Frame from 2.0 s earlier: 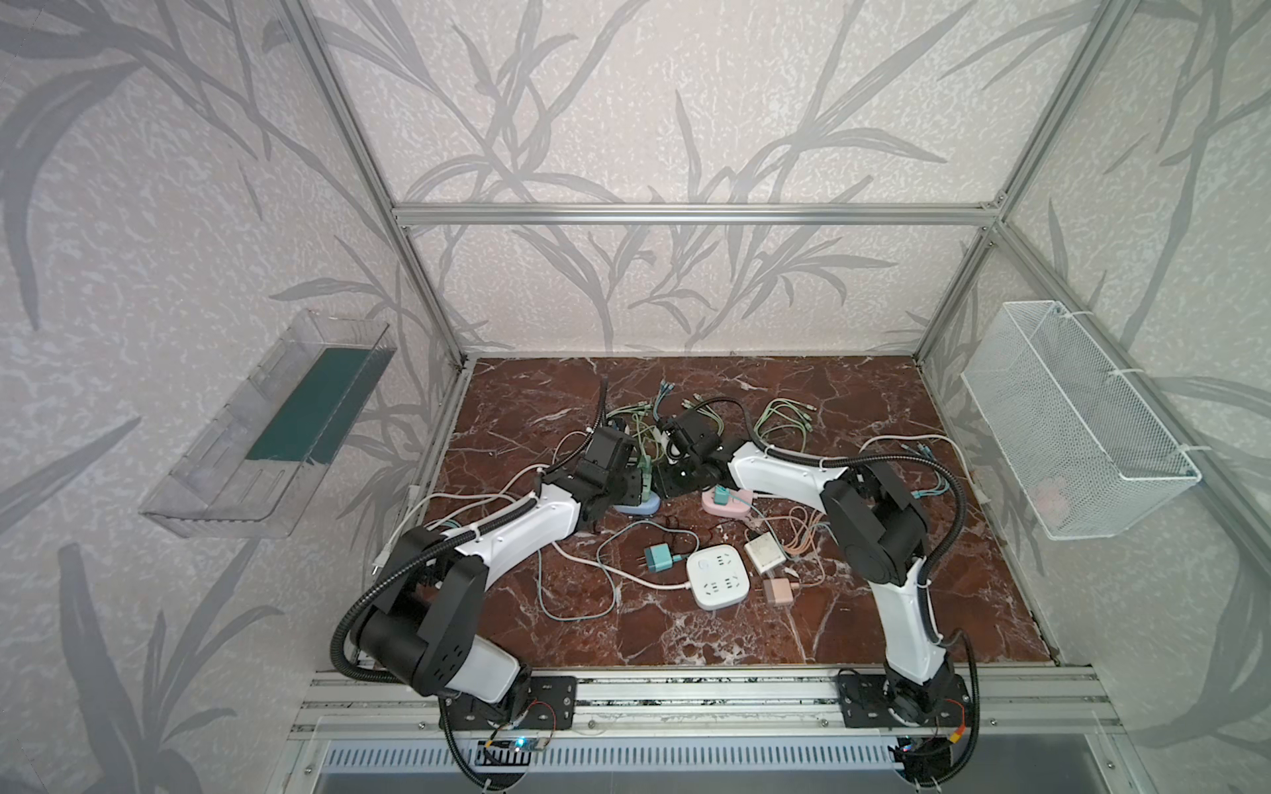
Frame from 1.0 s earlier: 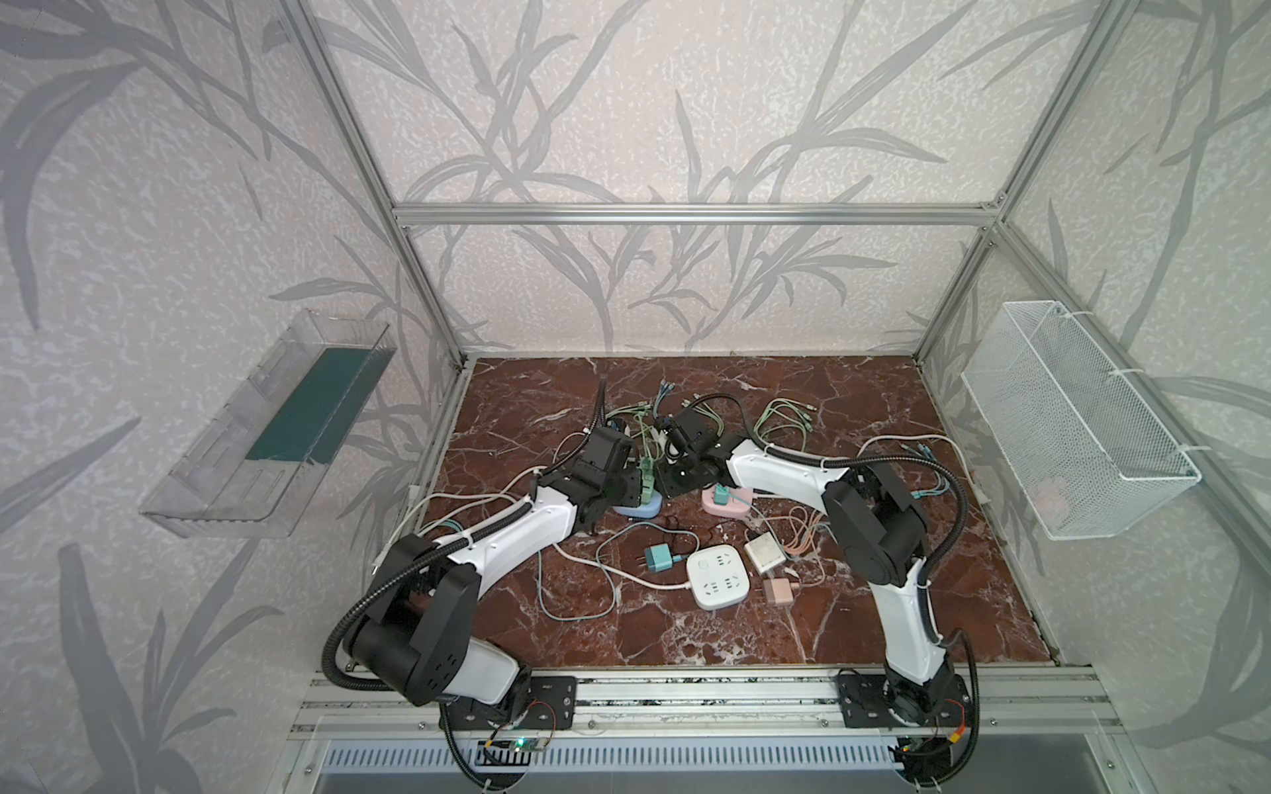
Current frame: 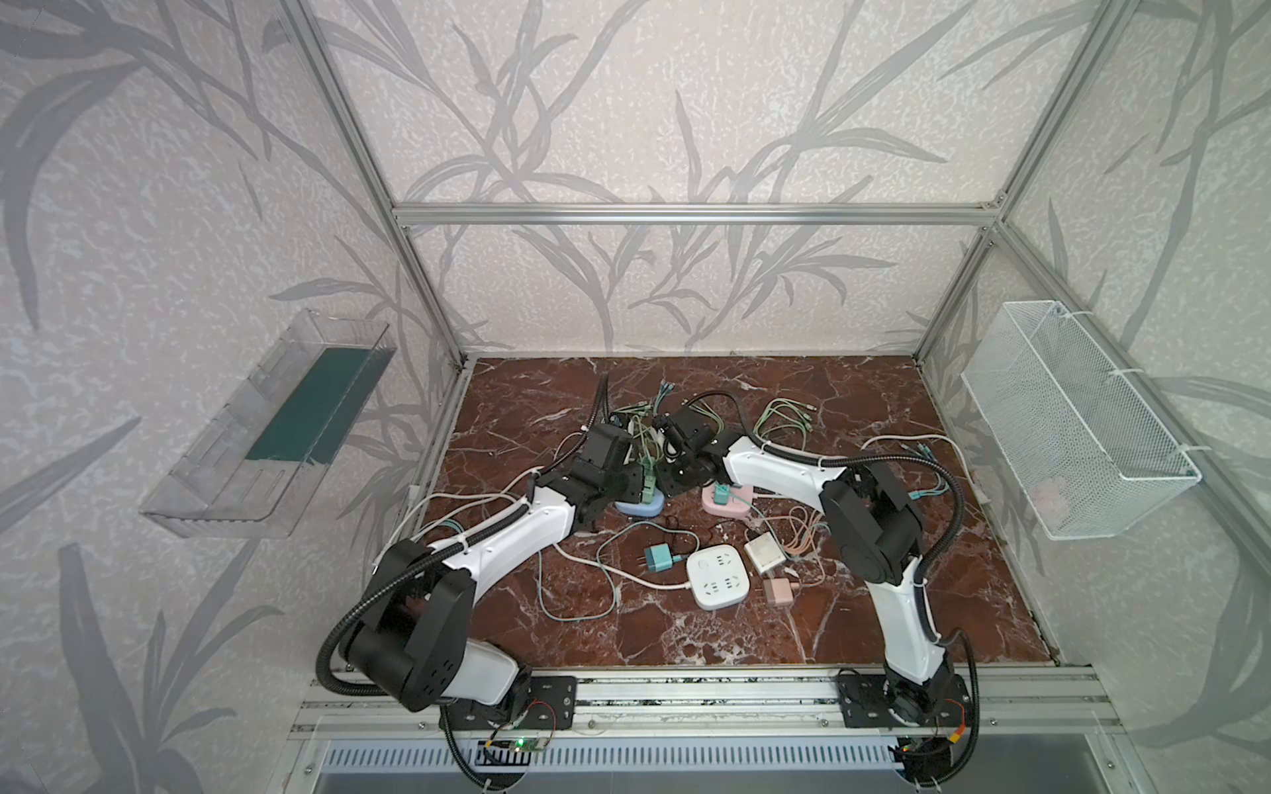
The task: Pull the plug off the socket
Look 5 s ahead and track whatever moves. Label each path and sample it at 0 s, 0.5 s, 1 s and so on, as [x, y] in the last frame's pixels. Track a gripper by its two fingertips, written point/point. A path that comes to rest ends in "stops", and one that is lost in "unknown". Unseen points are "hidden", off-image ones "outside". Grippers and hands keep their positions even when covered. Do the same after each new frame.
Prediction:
robot's left gripper: [629, 472]/[640, 474] [622, 467]/[633, 468] [574, 477]/[584, 475] [573, 487]/[581, 482] [579, 489]/[586, 484] [571, 505]/[587, 494] [556, 511]/[581, 494] [535, 510]/[571, 488] [543, 499]/[578, 480] [582, 495]/[616, 489] [623, 487]/[652, 490]

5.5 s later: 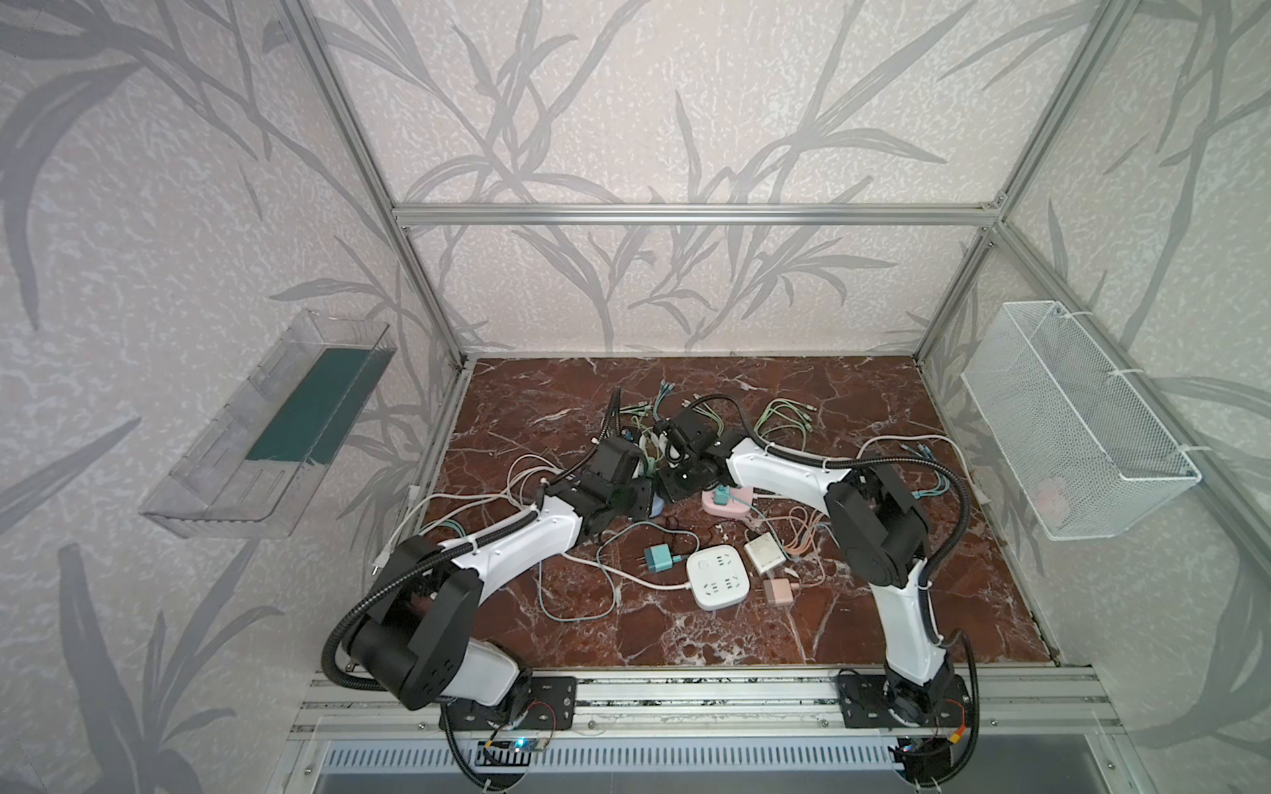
robot's left gripper: [633, 485]/[655, 489] [640, 485]/[655, 488] [642, 484]/[652, 486] [638, 473]/[648, 475] [616, 462]/[626, 463] [597, 459]/[607, 458] [596, 459]/[604, 457] [595, 461]/[602, 458] [589, 471]/[607, 464] [594, 463]/[612, 458] [614, 480]/[629, 477]
robot's right gripper: [655, 492]/[676, 482] [655, 492]/[677, 481] [655, 493]/[676, 483] [656, 492]/[676, 483] [654, 496]/[677, 486] [649, 492]/[675, 479] [651, 492]/[677, 478] [652, 490]/[677, 474] [646, 487]/[669, 461] [644, 481]/[662, 453] [643, 483]/[656, 458]

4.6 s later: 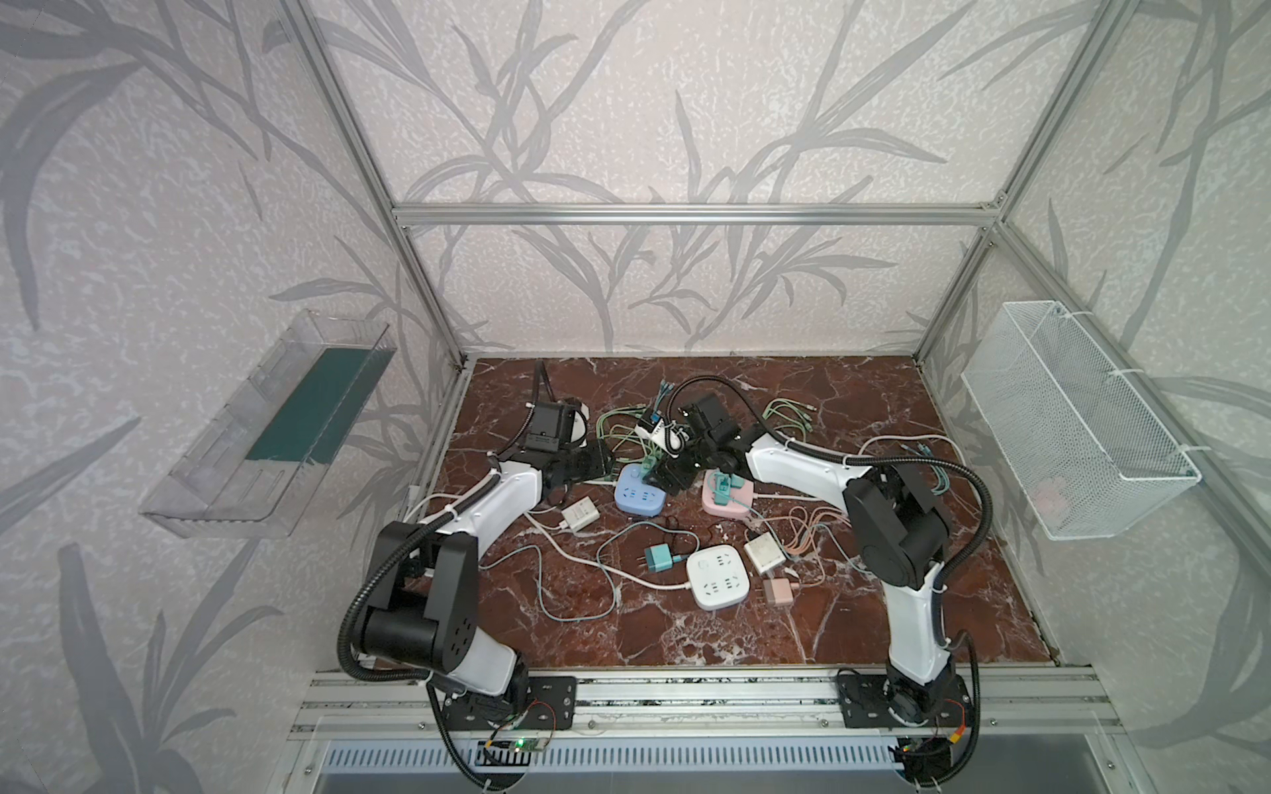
robot's left gripper: [599, 461]/[616, 458] [615, 484]/[630, 482] [616, 491]/[630, 488] [617, 496]/[631, 493] [617, 494]/[632, 491] [615, 492]/[634, 489] stops

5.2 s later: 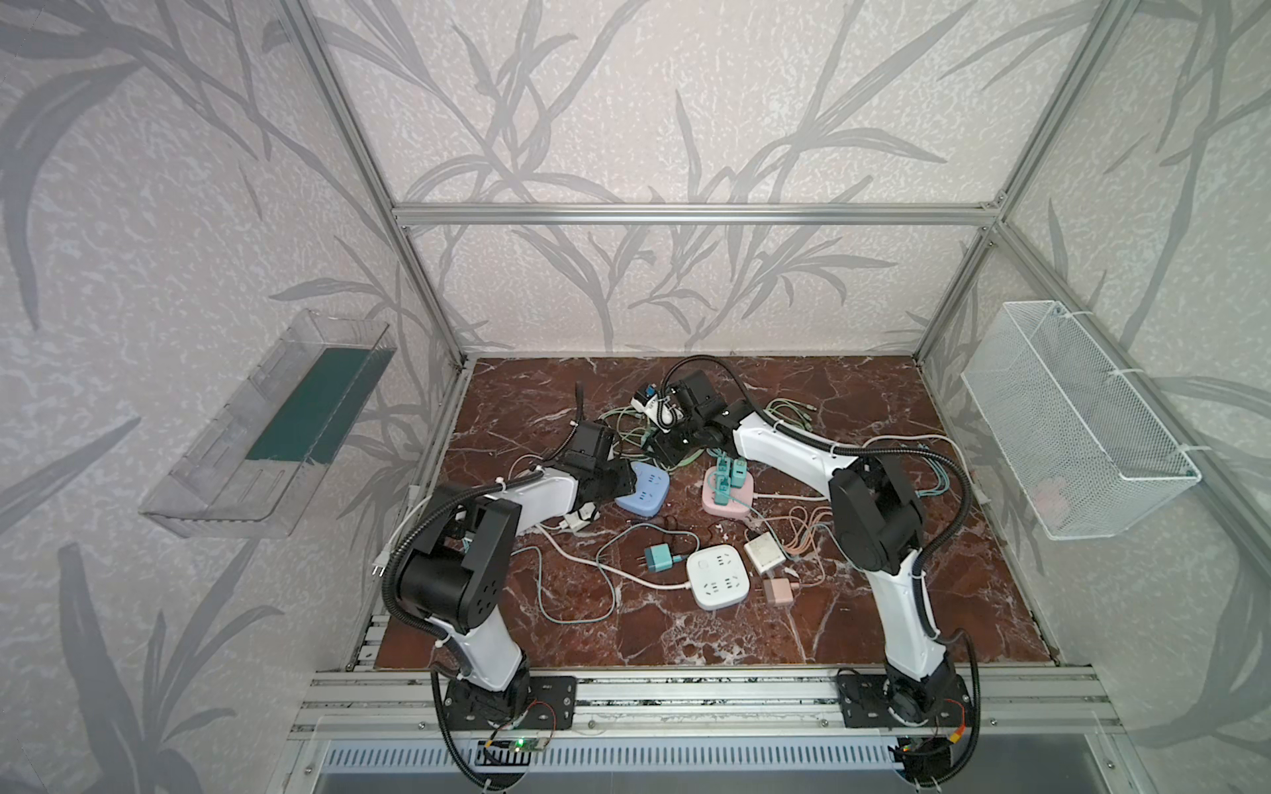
robot's left gripper: [619, 484]/[637, 480] [618, 487]/[636, 483] [617, 490]/[637, 487] [616, 499]/[639, 495] [614, 493]/[638, 490] [616, 490]/[642, 487] [633, 487]/[659, 487] [661, 490]/[692, 497] [688, 492]/[720, 504] [704, 486]/[736, 498] [706, 488]/[733, 496]
robot's right gripper: [643, 449]/[655, 437] [649, 445]/[661, 436] [653, 445]/[666, 437] [653, 450]/[667, 443] [649, 447]/[670, 437] [645, 443]/[674, 430] [656, 431]/[690, 414] [700, 461]/[734, 441] [749, 476]/[772, 469] [754, 489]/[773, 486] [747, 497]/[768, 495]

